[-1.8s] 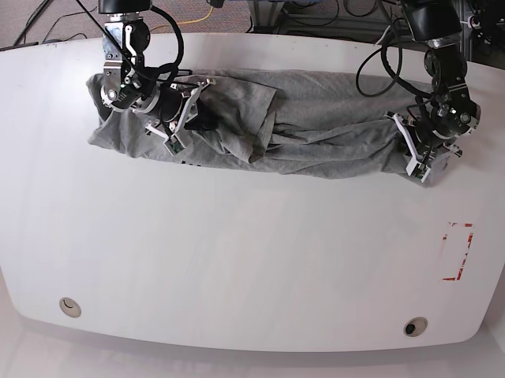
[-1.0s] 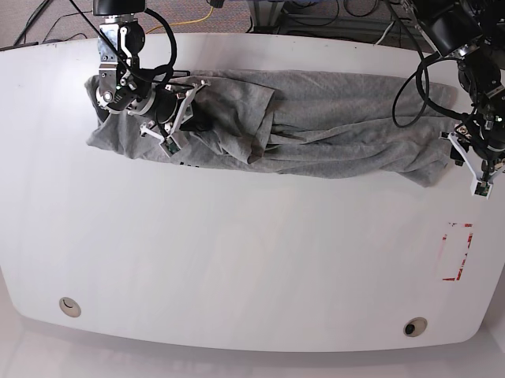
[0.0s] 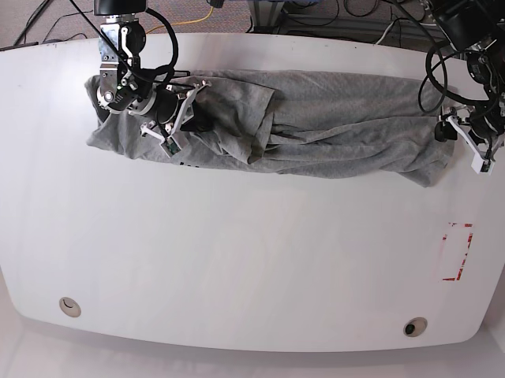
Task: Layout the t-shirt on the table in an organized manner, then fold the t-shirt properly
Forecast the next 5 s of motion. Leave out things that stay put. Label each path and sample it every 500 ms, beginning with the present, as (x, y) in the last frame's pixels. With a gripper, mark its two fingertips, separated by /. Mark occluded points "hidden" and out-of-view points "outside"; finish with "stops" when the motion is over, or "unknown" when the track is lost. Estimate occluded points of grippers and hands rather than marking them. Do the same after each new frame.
grey t-shirt: (272, 122) (272, 122) (272, 122) (272, 122) (272, 122) (272, 126) (256, 128) (235, 128) (220, 128) (213, 128) (211, 127)
robot's left gripper: (466, 146)/(439, 143) (452, 138)/(426, 133) (442, 138)/(418, 131) (429, 139)/(415, 134) (421, 138)/(420, 137) (430, 164)/(428, 163) (398, 182)/(396, 180) (308, 179)/(306, 178) (259, 147)/(258, 145) (241, 141)/(239, 138) (235, 138)/(233, 135)

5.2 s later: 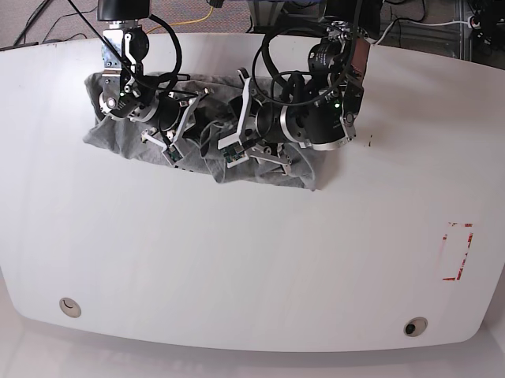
robot's left gripper: (226, 139)/(218, 123) (222, 161)/(212, 138) (283, 191)/(272, 171) (304, 177)/(301, 171) (310, 151)/(310, 151) stops
robot's right gripper: (209, 138)/(208, 138) (209, 137)/(208, 138) (210, 137)/(209, 138) (209, 140)/(209, 140) (209, 147)/(208, 147) (196, 180)/(195, 180) (107, 180)/(62, 183) (66, 154)/(40, 141) (81, 134)/(60, 120) (107, 130)/(85, 118) (124, 134)/(102, 124)

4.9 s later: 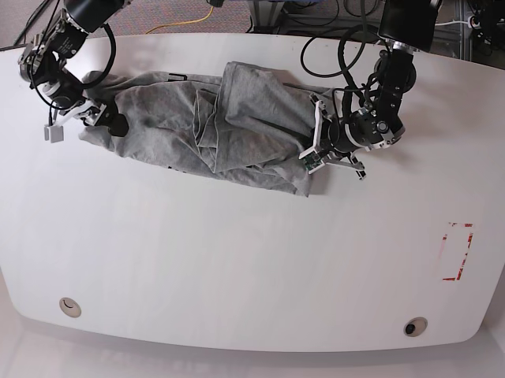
grey t-shirt: (209, 124) (211, 124) (212, 121) (219, 130) (236, 134) (257, 135) (264, 134) (259, 134) (258, 138) (255, 137) (259, 136)
robot's left gripper: (308, 148)/(308, 148) (308, 148)/(308, 148) (309, 148)/(309, 148) (308, 148)/(308, 148) (308, 148)/(308, 148) (304, 148)/(303, 148) (300, 147)/(300, 147) (299, 145)/(299, 145) (297, 145)/(297, 145) (294, 145)/(294, 144) (301, 146)/(301, 146)
robot's right gripper: (122, 134)/(101, 124) (125, 130)/(110, 123) (118, 119)/(116, 118) (116, 148)/(114, 149) (192, 161)/(190, 162) (250, 158)/(248, 160) (265, 152)/(258, 158) (266, 165)/(257, 173) (300, 170)/(273, 193) (310, 170)/(284, 196) (285, 188)/(257, 213)

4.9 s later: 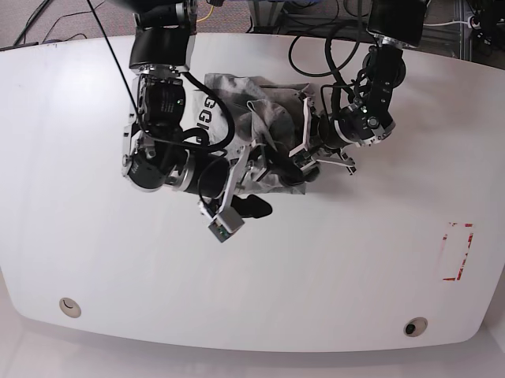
grey t-shirt: (256, 135) (275, 136) (275, 136) (275, 136) (275, 136) (280, 137) (280, 136) (279, 136) (279, 135) (281, 124) (305, 134)
robot's left gripper: (298, 146)/(297, 146) (326, 174)/(326, 174) (354, 214)/(353, 213) (404, 252)/(404, 251) (408, 254)/(408, 254) (406, 254)/(405, 254) (341, 226)/(340, 226) (303, 171)/(302, 171) (294, 137)/(293, 137) (323, 123)/(323, 122) (349, 159)/(349, 159)
robot's right gripper: (297, 185)/(270, 211) (246, 172)/(218, 196) (241, 161)/(223, 178) (271, 149)/(268, 154) (303, 129)/(300, 133) (316, 137)/(313, 142) (270, 208)/(267, 213) (246, 215)/(242, 220) (252, 195)/(248, 198) (242, 165)/(238, 168) (218, 134)/(213, 137)

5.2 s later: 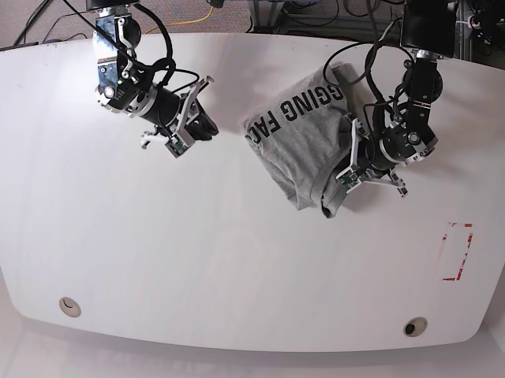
grey t-shirt: (315, 139) (315, 139) (315, 139) (316, 137) (314, 136) (306, 140) (300, 142) (300, 142) (300, 141) (307, 140) (345, 144)
robot's left gripper: (345, 176)/(345, 176) (318, 205)/(318, 205) (326, 142)/(326, 141) (358, 126)/(358, 126) (345, 148)/(345, 148) (324, 173)/(324, 173) (334, 196)/(334, 195) (304, 205)/(303, 205) (267, 179)/(267, 178) (272, 162)/(272, 162) (352, 176)/(352, 176)
robot's right gripper: (217, 141)/(212, 144) (245, 176)/(240, 180) (268, 180)/(264, 184) (280, 163)/(277, 167) (269, 136)/(265, 139) (265, 127)/(261, 131) (254, 150)/(250, 155) (227, 173)/(222, 178) (201, 177)/(196, 181) (193, 175)/(188, 179) (185, 171)/(180, 174)

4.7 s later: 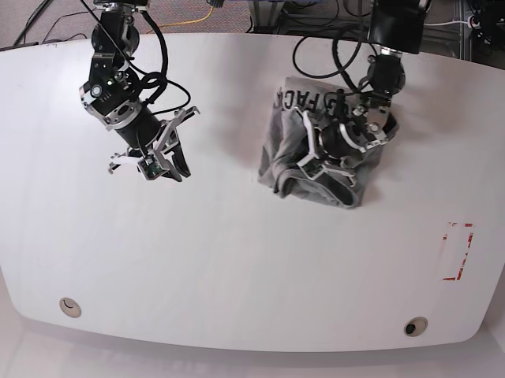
grey t-shirt: (321, 143) (361, 145) (400, 148) (424, 150) (428, 151) (449, 154) (459, 151) (469, 148) (478, 149) (487, 152) (492, 154)
robot's left gripper: (299, 167)/(299, 167) (382, 180)/(382, 179) (393, 201)/(393, 200) (364, 180)/(364, 180) (370, 153)/(370, 153) (422, 145)/(422, 145) (434, 141)/(433, 141) (395, 184)/(395, 184) (406, 182)/(406, 182) (454, 164)/(454, 164) (464, 151)/(464, 151)
robot's right gripper: (187, 177)/(181, 181) (187, 171)/(182, 174) (187, 170)/(182, 173) (187, 170)/(182, 173) (192, 170)/(187, 173) stops

